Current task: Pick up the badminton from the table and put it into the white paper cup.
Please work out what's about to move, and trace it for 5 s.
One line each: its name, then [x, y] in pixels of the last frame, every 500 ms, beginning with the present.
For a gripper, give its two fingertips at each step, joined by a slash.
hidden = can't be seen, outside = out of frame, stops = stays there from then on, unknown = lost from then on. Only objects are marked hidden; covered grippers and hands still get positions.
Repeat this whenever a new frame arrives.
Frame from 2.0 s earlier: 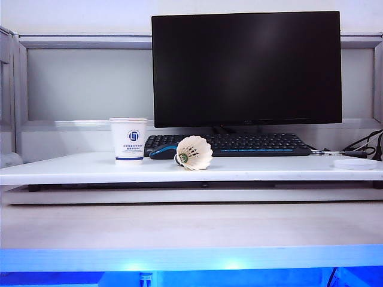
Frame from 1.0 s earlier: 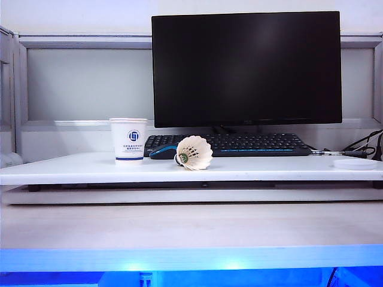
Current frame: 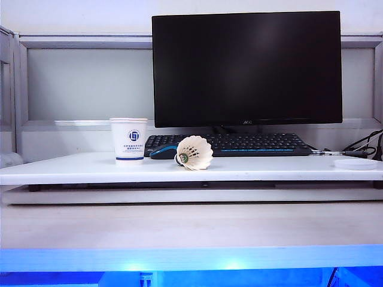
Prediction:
white feather shuttlecock: [193, 153] [193, 153] [193, 153] [193, 153] [193, 153] [193, 153] [189, 151] [185, 147] [180, 142] [183, 110] [176, 87]
robot's right gripper: outside outside outside/[322, 28] [217, 46]/[243, 98] [186, 74]/[206, 120] [171, 118]/[193, 161] [162, 116]/[182, 154] [175, 142]/[175, 143] [173, 130]/[174, 131] [177, 99]/[178, 100] [167, 74]/[168, 76]

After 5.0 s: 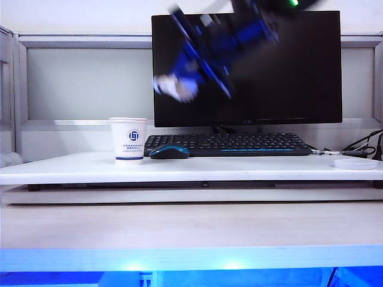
white feather shuttlecock: [176, 87] [171, 72] [165, 80] [155, 79] [149, 75] [146, 91] [137, 124] [134, 133] stops
robot's right gripper: [168, 75]/[169, 76] [163, 61]/[164, 62] [158, 71]/[159, 72] [148, 71]/[150, 72] [140, 66]/[142, 67] [139, 87]/[140, 88] [130, 79]/[143, 88] [124, 69]/[146, 86] [145, 56]/[146, 57] [196, 17]/[197, 17] [251, 4]/[251, 4]

